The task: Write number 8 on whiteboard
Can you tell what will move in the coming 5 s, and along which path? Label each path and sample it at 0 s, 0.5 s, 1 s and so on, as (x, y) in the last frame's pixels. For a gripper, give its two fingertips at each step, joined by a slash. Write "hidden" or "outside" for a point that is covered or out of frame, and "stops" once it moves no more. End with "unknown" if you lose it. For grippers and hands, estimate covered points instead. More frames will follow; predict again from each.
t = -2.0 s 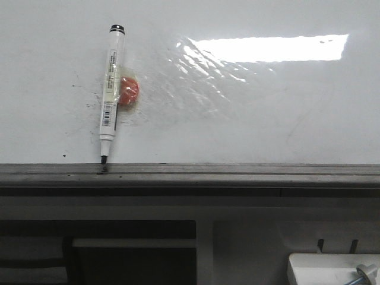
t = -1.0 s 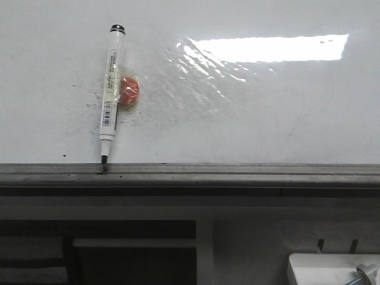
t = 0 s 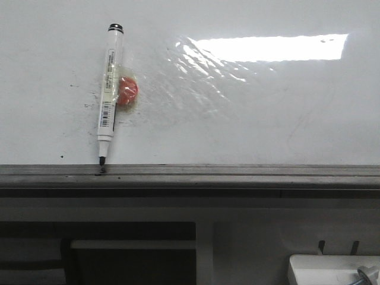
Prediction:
white marker with taped red magnet: (113, 93) (113, 93) (113, 93) (113, 93) (151, 68) (166, 58) (165, 57) (172, 54) (257, 16) (275, 8) (273, 25)
left gripper: outside outside (123, 101)/(78, 113) (128, 126)/(120, 78) (134, 146)/(135, 106) (137, 152)/(143, 115) (139, 148)/(145, 110) (140, 146)/(144, 109) outside outside outside
right gripper: outside outside outside outside outside outside (138, 30)/(178, 21) (148, 31)/(184, 24) outside outside outside

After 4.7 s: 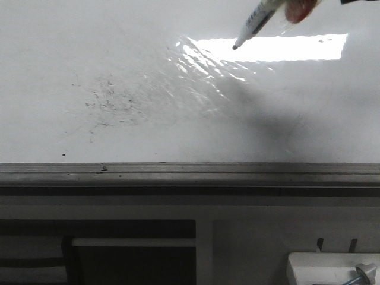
white marker with taped red magnet: (275, 8) (272, 36) (268, 64) (271, 46) (273, 28) (261, 11) (270, 24) (255, 21) (255, 27) (254, 33) (219, 53)
left gripper: outside outside outside outside outside outside outside (216, 158)/(196, 92) (236, 152)/(211, 91) (257, 146)/(227, 90) (230, 138)/(211, 90)
right gripper: outside outside (259, 57)/(277, 45) (262, 36)/(281, 27) (265, 14)/(285, 9) outside outside outside outside outside outside

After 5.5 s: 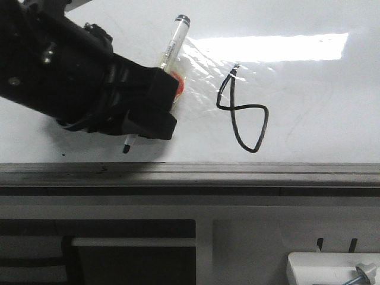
white marker with taped red magnet: (160, 83) (165, 80) (171, 76) (178, 109) (179, 117) stops
left gripper: (172, 128)/(175, 90) (179, 116)/(185, 78) (186, 103)/(195, 67) (202, 97)/(199, 55) outside outside outside outside outside outside outside

